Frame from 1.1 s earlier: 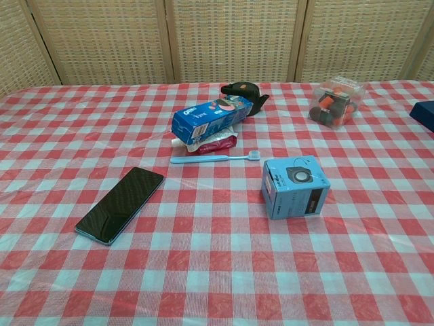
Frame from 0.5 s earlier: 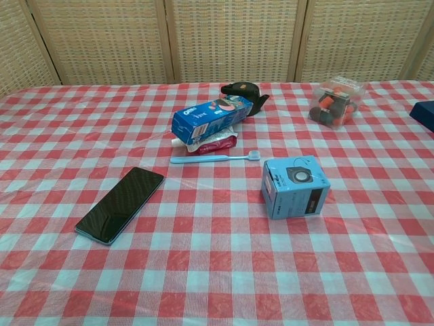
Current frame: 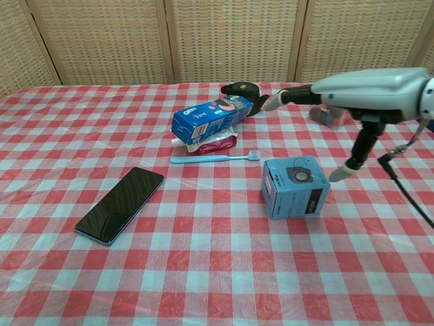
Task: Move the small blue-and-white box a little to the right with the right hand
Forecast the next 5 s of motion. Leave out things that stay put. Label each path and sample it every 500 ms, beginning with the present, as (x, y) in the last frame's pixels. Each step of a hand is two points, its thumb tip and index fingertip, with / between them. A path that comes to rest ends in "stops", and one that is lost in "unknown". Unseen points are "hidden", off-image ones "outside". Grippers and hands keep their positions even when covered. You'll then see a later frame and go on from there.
small light blue speaker box: (295, 187) (295, 187) (296, 185) (293, 162) (312, 162) (325, 178) (338, 179) (338, 179) (339, 179) (340, 179) (328, 161)
right robot hand: (332, 179)/(267, 108) (293, 198)/(240, 149) (288, 202)/(258, 170) (284, 170)/(266, 134) (309, 165)/(301, 131) (330, 177)/(317, 136) (358, 174)/(324, 111) (361, 184)/(304, 115) (352, 195)/(292, 149) (339, 200)/(304, 173) (322, 179)/(300, 151)

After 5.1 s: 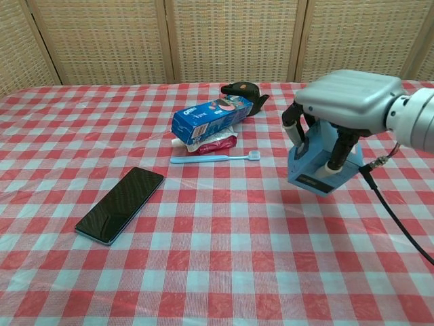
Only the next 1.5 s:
small light blue speaker box: (325, 157) (328, 164) (346, 181) (362, 191)
right robot hand: (318, 173)/(299, 145) (325, 166)/(322, 139) (344, 172)/(327, 112) outside

